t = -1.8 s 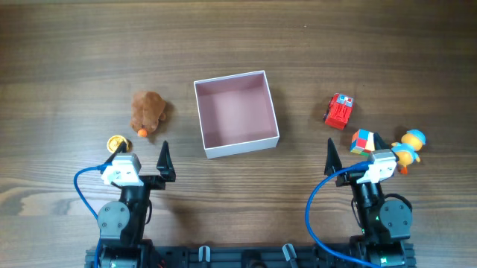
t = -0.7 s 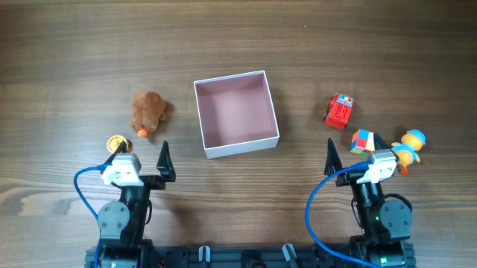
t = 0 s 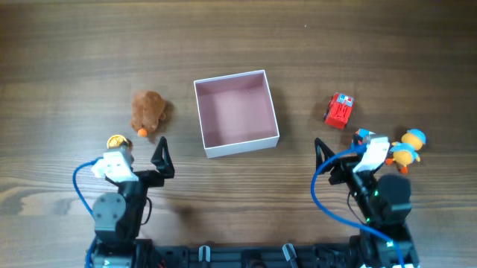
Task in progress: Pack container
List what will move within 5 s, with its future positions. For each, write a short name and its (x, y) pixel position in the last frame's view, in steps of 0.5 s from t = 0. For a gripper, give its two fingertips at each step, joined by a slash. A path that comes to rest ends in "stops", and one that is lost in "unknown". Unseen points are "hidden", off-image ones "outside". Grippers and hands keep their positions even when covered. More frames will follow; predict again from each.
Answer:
red toy truck: (339, 111) (339, 111) (339, 111) (339, 111) (339, 111) (339, 111) (339, 111) (337, 111) (336, 110) (280, 98) (247, 98)
robot's left gripper: (127, 142)/(163, 139) (130, 112)/(166, 102) (176, 103)/(176, 103) (187, 91)/(187, 91) (137, 102)/(176, 97) (132, 107)/(173, 102) (132, 107)/(173, 102) (132, 108)/(173, 102) (132, 107)/(173, 102) (116, 110)/(156, 98) (108, 113)/(147, 98)
robot's right gripper: (318, 140)/(351, 136) (330, 102)/(337, 102) (295, 120)/(296, 120) (274, 137)/(274, 137) (301, 66)/(344, 69) (326, 95)/(359, 111) (317, 109)/(349, 121) (327, 109)/(345, 117) (329, 110)/(343, 116) (268, 84)/(286, 79) (238, 107)/(252, 104)

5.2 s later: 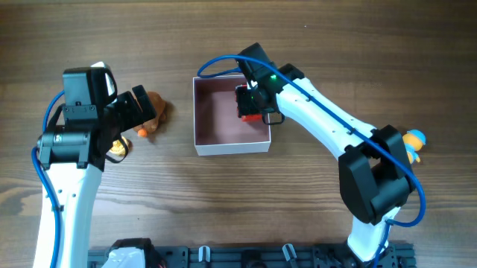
white box with pink interior: (232, 115) (232, 115) (233, 115) (233, 115) (233, 115) (238, 112) (244, 109) stops
red toy truck: (250, 103) (253, 106) (257, 109) hidden (256, 108) (261, 104) (266, 100) stops
robot's right gripper: (243, 106)/(257, 104) (239, 106)/(261, 104) (229, 114)/(230, 114) (240, 111)/(241, 111) (230, 101)/(231, 101) (244, 96)/(244, 96) (244, 85)/(244, 85) (255, 82)/(256, 82) (328, 80)/(371, 90) (357, 129)/(387, 149) (350, 140)/(371, 152)

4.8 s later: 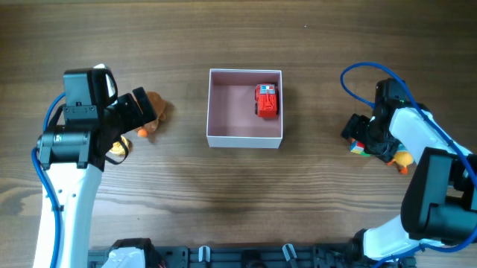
multicolored puzzle cube: (364, 142) hidden hidden hidden (245, 100) hidden hidden hidden hidden (246, 95) (246, 95)
robot's right gripper: (348, 137)/(376, 154) (353, 142)/(367, 151) (229, 79)/(248, 78) (238, 92)/(254, 92) (233, 94)/(254, 92) (225, 105)/(225, 105) (234, 93)/(235, 93) (225, 97)/(226, 97) (232, 100)/(232, 100) (224, 100)/(238, 93) (418, 103)/(447, 136)

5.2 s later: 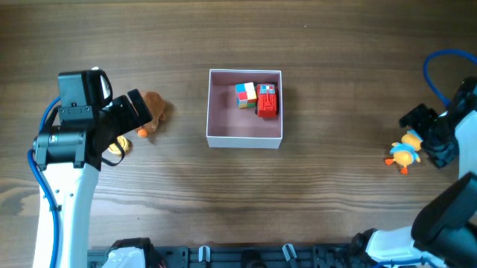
yellow and blue toy duck: (407, 150) (405, 148) (336, 118) (237, 81) (226, 93) (225, 99) (225, 105) (225, 104) (224, 100) stops
robot's left gripper: (104, 121)/(143, 104) (105, 122)/(143, 105) (90, 127)/(128, 106) (91, 129)/(127, 106) (91, 129)/(127, 106) (91, 129)/(127, 106) (91, 130)/(127, 106) (91, 130)/(127, 106) (91, 130)/(127, 107) (91, 131)/(126, 107) (110, 114)/(145, 101)
robot's right gripper: (404, 127)/(429, 156) (398, 147)/(406, 156) (347, 88)/(348, 88) (229, 71)/(230, 72) (223, 96)/(225, 96) (217, 95)/(229, 98) (215, 96)/(233, 100) (238, 124)/(238, 124) (227, 113)/(229, 113) (247, 80)/(254, 79) (364, 76)/(410, 90)

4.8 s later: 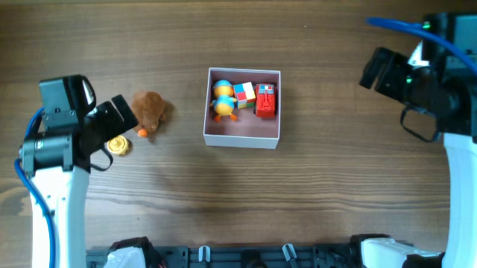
brown plush animal: (148, 113) (149, 114) (150, 113) (180, 94) (238, 114) (249, 127) stops
robot's left gripper: (89, 131)/(128, 111) (136, 113)/(170, 108) (140, 115)/(165, 113) (149, 103)/(153, 102) (250, 110)/(252, 114) (241, 114)/(252, 137) (238, 100)/(252, 128) (249, 112)/(250, 113) (268, 137)/(268, 137) (262, 116)/(268, 125) (94, 100)/(140, 93)
robot's right gripper: (365, 68)/(411, 87) (360, 77)/(406, 90) (356, 83)/(400, 95) stops

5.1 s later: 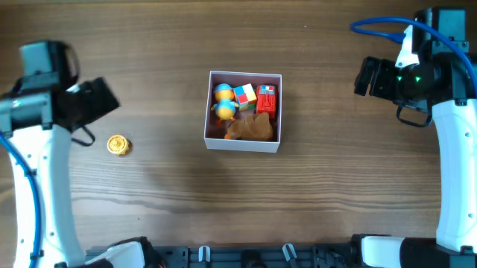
white box with pink interior: (244, 112) (244, 112) (244, 112) (244, 112) (244, 112) (241, 117) (240, 123) stops
red toy truck: (266, 101) (266, 101) (266, 101) (266, 101) (266, 101) (264, 107) (261, 112) stops
multicolored puzzle cube: (245, 97) (245, 97) (245, 97) (245, 97) hidden (242, 103) (240, 108) stops
yellow and blue toy duck: (225, 103) (225, 103) (225, 103) (225, 103) hidden hidden hidden (219, 117) stops
brown plush animal: (250, 127) (250, 127) (250, 127) (250, 127) (250, 127) (247, 133) (247, 139) stops
small round yellow toy: (118, 144) (118, 144) (118, 146) (118, 147) hidden hidden (218, 147) stops
robot's left gripper: (70, 120)/(111, 99) (99, 150)/(126, 126) (111, 152)/(126, 140) (116, 151)/(128, 141) (228, 113)/(242, 121) (216, 133)/(229, 141) (216, 143)/(230, 149) (210, 127)/(238, 139) (121, 77)/(161, 71) (103, 148)/(145, 137) (103, 152)/(144, 140)
robot's right gripper: (357, 82)/(401, 93) (357, 82)/(401, 93) (357, 82)/(401, 93) (357, 82)/(401, 93) (357, 82)/(401, 93) (357, 82)/(401, 93) (357, 82)/(401, 93) (357, 82)/(401, 92) (325, 42)/(367, 40) (343, 140)/(386, 140) (343, 143)/(385, 144)

